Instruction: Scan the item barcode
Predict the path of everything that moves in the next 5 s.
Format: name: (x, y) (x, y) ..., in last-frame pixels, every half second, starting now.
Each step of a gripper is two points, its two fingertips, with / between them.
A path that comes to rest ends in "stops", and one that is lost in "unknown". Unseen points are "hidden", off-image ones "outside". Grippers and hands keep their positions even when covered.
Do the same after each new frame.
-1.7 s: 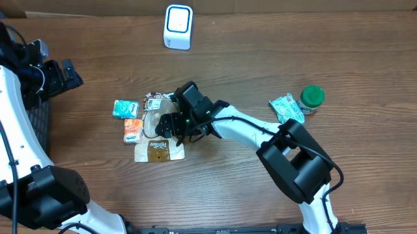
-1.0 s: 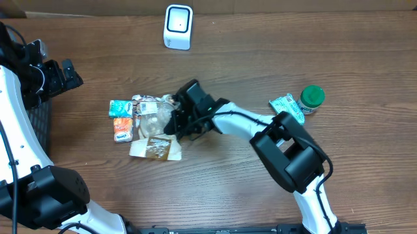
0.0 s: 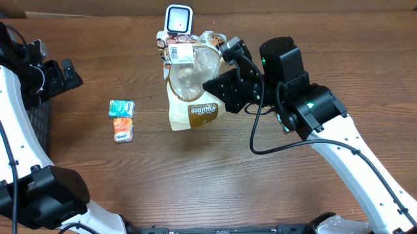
beige and brown snack pouch: (192, 79) hidden hidden (194, 9) (195, 9) (218, 10) (247, 36) (269, 78) (286, 112) (281, 112) (281, 112)
robot's right gripper: (206, 86)/(206, 86) (203, 37)/(203, 37) (201, 3)/(201, 3) (200, 18)/(200, 18) (201, 21)/(201, 21) (211, 10)/(211, 10) (249, 67)/(249, 67) (292, 110)/(295, 110) (288, 109)/(318, 115) (254, 63)/(280, 69) (168, 96)/(190, 91)

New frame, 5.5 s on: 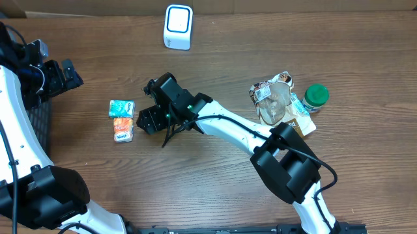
orange tissue pack: (123, 129) (124, 127) (124, 125) (139, 124) (177, 123) (192, 122) (192, 122) hidden hidden (190, 116) (199, 92)
robot's right gripper: (140, 124)/(159, 115) (124, 133)/(140, 121) (129, 132)/(134, 129) (146, 130)/(146, 130) (197, 115)/(197, 115) (194, 127)/(205, 119) (189, 141)/(201, 137) (183, 143)/(193, 140) (174, 147)/(183, 145) (181, 141)/(190, 140) (206, 102)/(214, 101)

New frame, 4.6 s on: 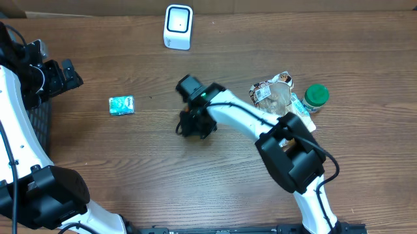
orange tissue pack: (190, 116) (200, 90) (199, 92) (198, 96) (198, 106) (199, 116) hidden hidden (205, 96) (205, 96) (201, 100)
robot's right gripper: (186, 134)/(194, 133) (208, 97)/(216, 97) (201, 80)/(210, 79) (197, 74)/(205, 72) (191, 102)/(198, 98) (175, 119)/(186, 115) (176, 143)/(188, 140) (200, 124)/(210, 122) (220, 105)/(231, 106) (210, 94)/(219, 92) (209, 101)/(209, 101)

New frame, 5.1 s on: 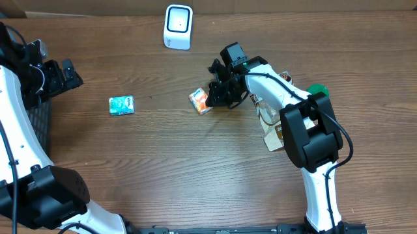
orange tissue pack: (201, 101) (197, 64) (216, 53) (208, 56) (197, 18) (187, 8) (182, 20) (206, 55) (237, 95) (252, 117) (253, 122)
robot's right gripper: (208, 104)/(208, 104) (209, 71)/(209, 71) (225, 63)/(225, 63) (221, 76)/(221, 76) (206, 16)/(206, 16) (193, 12)/(193, 12) (188, 22)/(188, 22) (186, 33)/(186, 33) (249, 94)/(249, 94) (251, 117)/(264, 116) (207, 63)/(223, 61)

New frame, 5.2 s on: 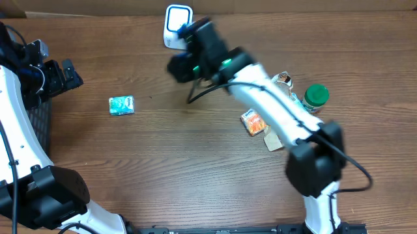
teal tissue pack: (122, 105) (122, 105) (121, 107) (121, 109) (121, 110) (161, 120) (187, 126) hidden (194, 125) (203, 118) (199, 117)
robot's right gripper: (167, 73)/(180, 68) (130, 113)/(141, 105) (122, 101)/(131, 94) (128, 100)/(136, 96) (130, 107)/(132, 106) (164, 114)/(165, 114) (196, 121)/(206, 118) (183, 150)/(185, 149) (179, 122)/(184, 120) (196, 106)/(204, 105) (213, 120)/(216, 120)

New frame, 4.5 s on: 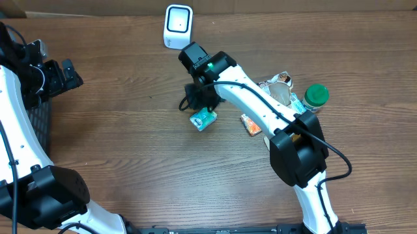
teal tissue pack: (203, 118) (199, 117) (196, 115) (196, 115) (186, 111) (204, 86) (219, 75) (213, 76) (200, 53) (187, 30) (182, 22)
robot's right gripper: (196, 106)/(204, 105) (213, 120)/(216, 120) (205, 105)/(211, 104) (201, 121)/(208, 121) (193, 125)/(193, 125) (205, 88)/(205, 88) (226, 80)/(226, 80) (218, 66)/(218, 66) (193, 1)/(193, 1) (188, 21)/(188, 21) (185, 25)/(185, 25)

